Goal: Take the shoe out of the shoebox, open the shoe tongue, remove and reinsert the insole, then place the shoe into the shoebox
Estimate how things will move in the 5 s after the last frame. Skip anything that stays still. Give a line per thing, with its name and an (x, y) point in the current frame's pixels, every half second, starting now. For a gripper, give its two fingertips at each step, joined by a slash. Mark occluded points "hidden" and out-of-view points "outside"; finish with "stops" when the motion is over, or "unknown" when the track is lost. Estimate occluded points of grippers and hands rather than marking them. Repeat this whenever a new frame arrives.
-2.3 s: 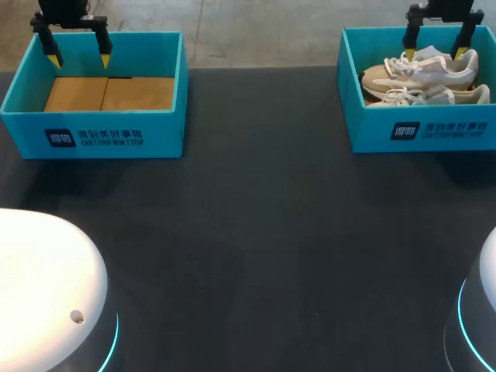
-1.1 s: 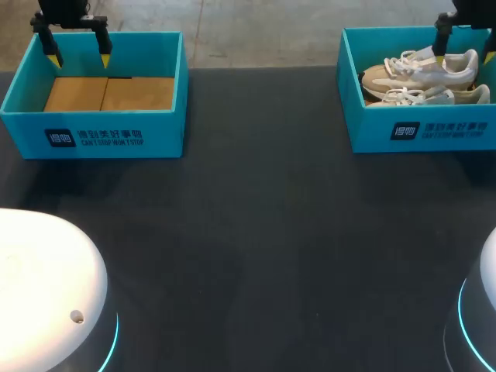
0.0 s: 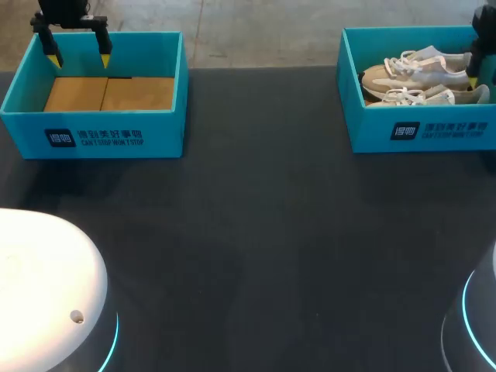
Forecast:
white and beige sneaker: (428, 109) (428, 109) (428, 109) (428, 109) (428, 109) (429, 107) (431, 97) (433, 84) (441, 62) (447, 41) (434, 33)
robot's right gripper: (474, 87)/(492, 85) (475, 95)/outside (470, 103)/outside (468, 109)/(494, 108) (468, 116)/(493, 116) (479, 119)/(486, 119) (478, 114)/(485, 114) (492, 94)/outside outside outside outside

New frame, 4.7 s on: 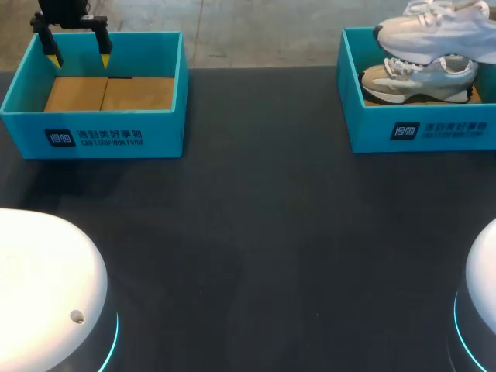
white and beige sneaker: (448, 35) (425, 33) (377, 67) (353, 111) (348, 125) (326, 164) (302, 211) (282, 238) (270, 249) (263, 249) (254, 250)
robot's right gripper: outside (494, 39)/outside (450, 78)/(460, 79) (429, 125)/(439, 126) (430, 126)/(440, 127) (403, 170)/(413, 170) (381, 214)/(390, 214) (354, 238)/(362, 238) (341, 251)/(350, 251) (334, 249)/(342, 249) (324, 250)/(332, 251)

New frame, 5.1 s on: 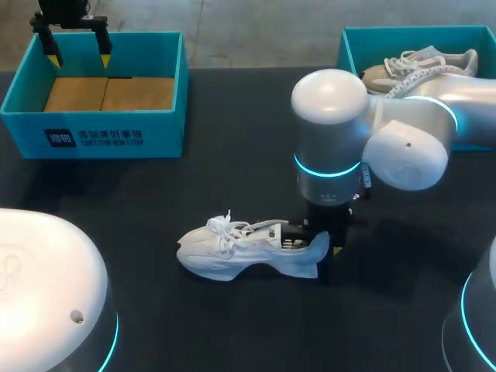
robot's right gripper: (323, 251)/(331, 251) (317, 252)/(330, 252) (301, 249)/(343, 250) (307, 232)/(351, 234) (329, 221)/(372, 216) (347, 222)/(381, 209) (354, 219)/(381, 209) (367, 226)/(378, 202) (371, 234)/(381, 204) (368, 248)/(375, 210) (374, 256)/(377, 219)

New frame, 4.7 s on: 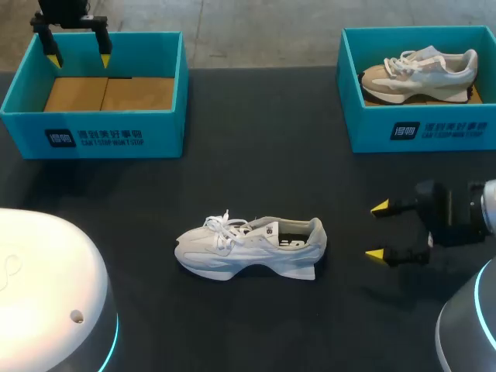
robot's right gripper: (369, 254)/(374, 217) (375, 256)/(377, 220) (373, 255)/(374, 220) (366, 259)/(366, 224) (344, 261)/(347, 227) (327, 267)/(332, 234) (318, 267)/(323, 235) (308, 265)/(313, 233) (302, 269)/(306, 236) (297, 269)/(301, 236) (293, 269)/(297, 235)

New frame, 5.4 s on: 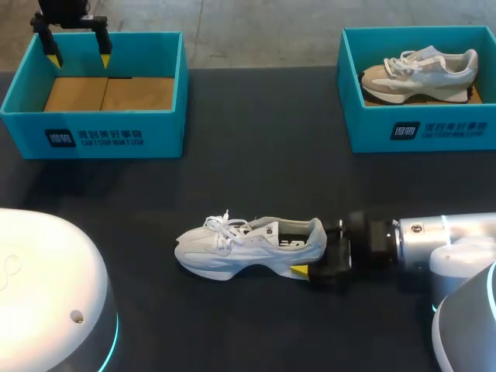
robot's left gripper: (63, 65)/(104, 64) (63, 65)/(104, 64) (63, 65)/(104, 64) (70, 64)/(112, 60) (83, 72)/(127, 69) (111, 88)/(156, 88) (127, 100)/(173, 103) (144, 121)/(191, 129) (149, 134)/(196, 143) (162, 145)/(209, 156) (165, 146)/(211, 156)

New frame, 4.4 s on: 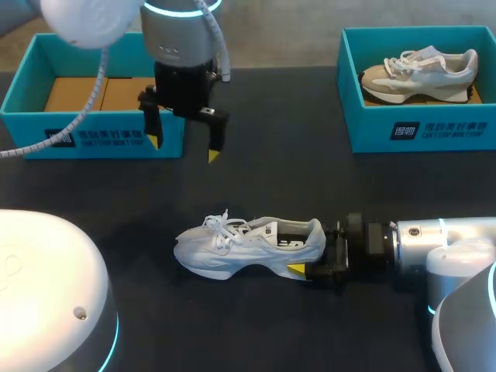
robot's left gripper: (162, 145)/(208, 156) (162, 145)/(209, 156) (184, 169)/(232, 178) (209, 197)/(256, 205) (227, 210)/(273, 216) (235, 219)/(280, 226) (246, 224)/(288, 233) (238, 229)/(278, 239) (231, 230)/(271, 241) (226, 228)/(265, 237) (228, 229)/(256, 234)

